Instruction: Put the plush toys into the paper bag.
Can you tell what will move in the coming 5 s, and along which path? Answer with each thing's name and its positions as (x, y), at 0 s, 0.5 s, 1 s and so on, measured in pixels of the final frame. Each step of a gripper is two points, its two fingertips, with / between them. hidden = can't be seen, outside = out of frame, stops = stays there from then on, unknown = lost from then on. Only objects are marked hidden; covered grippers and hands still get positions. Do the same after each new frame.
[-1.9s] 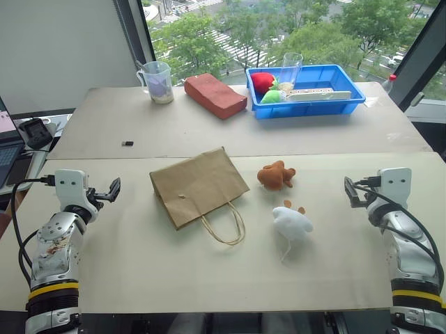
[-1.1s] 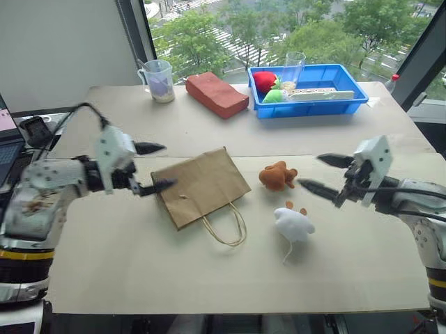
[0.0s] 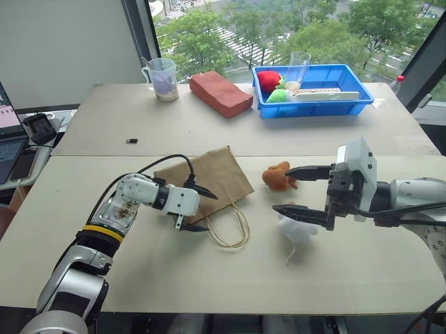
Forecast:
brown paper bag: (203, 188) (203, 188) (203, 188) (200, 181) (196, 178) (191, 178) (182, 179) (169, 160) (162, 149) (169, 164) (177, 179)
white plush mouse: (297, 225) (297, 225) (297, 225) (296, 224) (294, 223) (291, 223) (287, 221) (283, 220) stops
brown plush toy: (279, 177) (279, 177) (279, 177) (279, 176) (277, 176) (275, 175) (270, 175) (264, 174) stops
left gripper: (218, 199)/(210, 230) (235, 206)/(226, 239) (248, 216)/(238, 247) (238, 188)/(235, 203) (232, 168)/(232, 174) (232, 165)/(232, 171) (223, 141)/(223, 145) (195, 75)/(197, 79) (180, 50)/(182, 54) (197, 81)/(199, 86) (214, 113)/(216, 117)
right gripper: (284, 174)/(272, 207) (284, 174)/(272, 207) (283, 171)/(271, 205) (289, 176)/(276, 207) (275, 181)/(265, 200) (230, 181)/(227, 187) (205, 193)/(203, 196) (199, 193)/(198, 196) (200, 187)/(198, 190) (202, 194)/(200, 197) (203, 201)/(202, 204)

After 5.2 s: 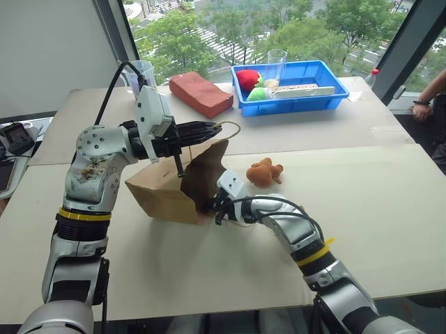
brown paper bag: (180, 184) (180, 166) (180, 161) (178, 169) (185, 171) (188, 174) (190, 177) (188, 178) stops
white plush mouse: (283, 220) (293, 221) (291, 221) (291, 221) (298, 224) (297, 225) (275, 203) (224, 173) (195, 176) (188, 181) (186, 183)
left gripper: (221, 125)/(222, 129) (203, 79)/(205, 84) (189, 70)/(191, 74) (205, 109)/(207, 114) (211, 120)/(213, 125) (218, 125)/(219, 130) (223, 130)/(224, 134) (228, 130)/(228, 135) stops
right gripper: (204, 203)/(203, 207) (200, 194)/(199, 198) (199, 191)/(197, 195) (205, 163)/(201, 169) (279, 171)/(261, 193) (302, 211)/(290, 227) (274, 195)/(269, 202) (222, 165)/(216, 174) (214, 161)/(203, 176) (254, 163)/(237, 175) (268, 167)/(257, 174)

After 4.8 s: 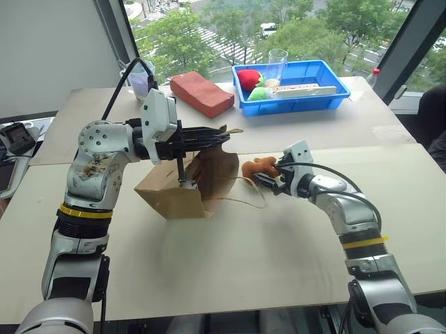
brown paper bag: (188, 180) (187, 180) (187, 180) (188, 180) (189, 180) (190, 180) (200, 176) (211, 174) (209, 176) (209, 179) (210, 184)
white plush mouse: (187, 183) (185, 183) (185, 183) (185, 183) (185, 184) (185, 185) hidden (204, 189) hidden hidden hidden
brown plush toy: (260, 170) (260, 170) (230, 168) (211, 167) (206, 171) (200, 175) (207, 173) (216, 175) hidden hidden hidden
left gripper: (229, 131)/(230, 137) (229, 131)/(229, 137) (232, 131)/(232, 137) (233, 132)/(234, 137) (234, 134)/(235, 139) (235, 136)/(236, 141) (234, 127)/(234, 132) (247, 109)/(249, 113) (238, 117)/(239, 121) (215, 119)/(221, 136) (191, 118)/(203, 150)
right gripper: (268, 165)/(253, 175) (267, 169)/(263, 172) (239, 168)/(235, 171) (227, 167)/(222, 174) (236, 181)/(228, 196) (246, 195)/(234, 219) (251, 183)/(246, 190) (238, 164)/(235, 168) (222, 157)/(220, 161) (222, 150)/(216, 164) (225, 142)/(215, 169)

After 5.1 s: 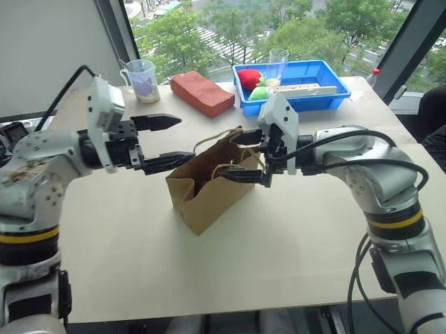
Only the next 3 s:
brown paper bag: (211, 184) (213, 184) (222, 184) (224, 184) (238, 192) (255, 206) (254, 211)
left gripper: (182, 120)/(196, 154) (174, 172)/(190, 202) (189, 182)/(208, 212) (196, 181)/(212, 197) (209, 191)/(212, 194) (215, 190)/(216, 204) (206, 180)/(202, 214)
right gripper: (230, 141)/(218, 173) (248, 148)/(245, 184) (247, 143)/(243, 182) (252, 140)/(249, 179) (272, 132)/(271, 172) (292, 133)/(294, 173) (298, 140)/(298, 177)

